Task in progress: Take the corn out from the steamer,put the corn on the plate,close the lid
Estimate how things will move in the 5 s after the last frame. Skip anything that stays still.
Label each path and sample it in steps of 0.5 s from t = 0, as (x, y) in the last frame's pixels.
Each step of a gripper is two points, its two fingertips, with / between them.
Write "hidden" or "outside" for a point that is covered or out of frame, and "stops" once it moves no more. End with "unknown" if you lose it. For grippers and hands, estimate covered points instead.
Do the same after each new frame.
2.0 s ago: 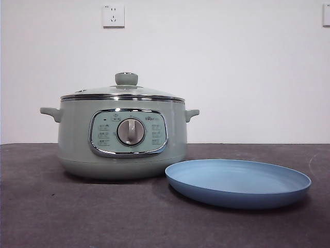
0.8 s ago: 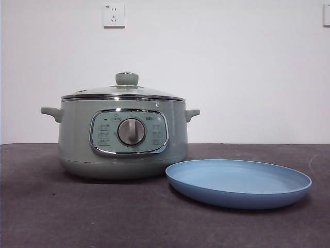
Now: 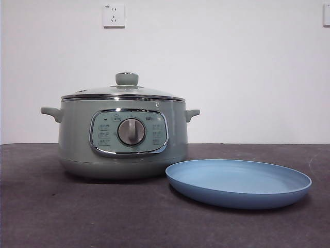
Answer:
glass lid with knob: (123, 91) (123, 91) (123, 91) (123, 91) (123, 91) (123, 91) (123, 91) (123, 91) (121, 85) (115, 58) (109, 34)
left gripper: outside outside (63, 4)/(87, 1) (100, 47)/(128, 38) (112, 74)/(143, 65) (111, 85)/(142, 80) (113, 86)/(141, 83) (119, 85)/(139, 82) (117, 77)/(137, 75) (110, 45)/(132, 43) (104, 17)/(127, 17)

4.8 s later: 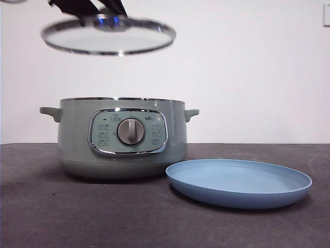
yellow corn cob: hidden hidden hidden hidden hidden hidden hidden hidden hidden (195, 19) (254, 117)
right gripper: outside (277, 0)/(302, 3) (214, 0)/(246, 18) (152, 11)/(190, 38) (108, 49)/(148, 69) (98, 96)/(138, 108) (98, 126)/(137, 136) (106, 128)/(134, 135) (133, 81)/(153, 85) (184, 21)/(207, 19) (230, 125)/(258, 116)

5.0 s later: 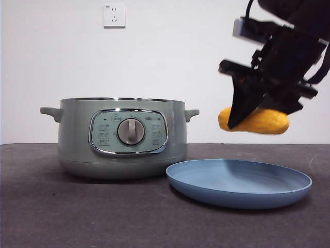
glass lid with knob: hidden hidden hidden hidden (85, 1) (99, 17) (118, 53) (123, 72) (125, 85) (123, 88) (121, 88)
yellow corn cob: (254, 121) (246, 153) (241, 171) stops
left gripper: outside outside outside outside outside outside (117, 47)/(139, 47) (119, 59)/(141, 58) (122, 73)/(142, 73) (120, 78)/(141, 78) (119, 80)/(139, 80)
right gripper: (229, 128)/(258, 118) (223, 159)/(252, 150) (215, 175)/(250, 169) (210, 139)/(253, 144) (229, 38)/(275, 60) outside outside outside outside outside outside

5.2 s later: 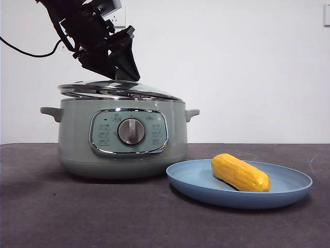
left gripper: (119, 80)/(139, 80) (120, 82)/(140, 81) (122, 84)/(142, 83) (121, 84)/(142, 83) (119, 82)/(142, 80) (118, 70)/(142, 65) (87, 30)/(112, 16) (43, 2)/(64, 0) (37, 1)/(58, 0) outside outside

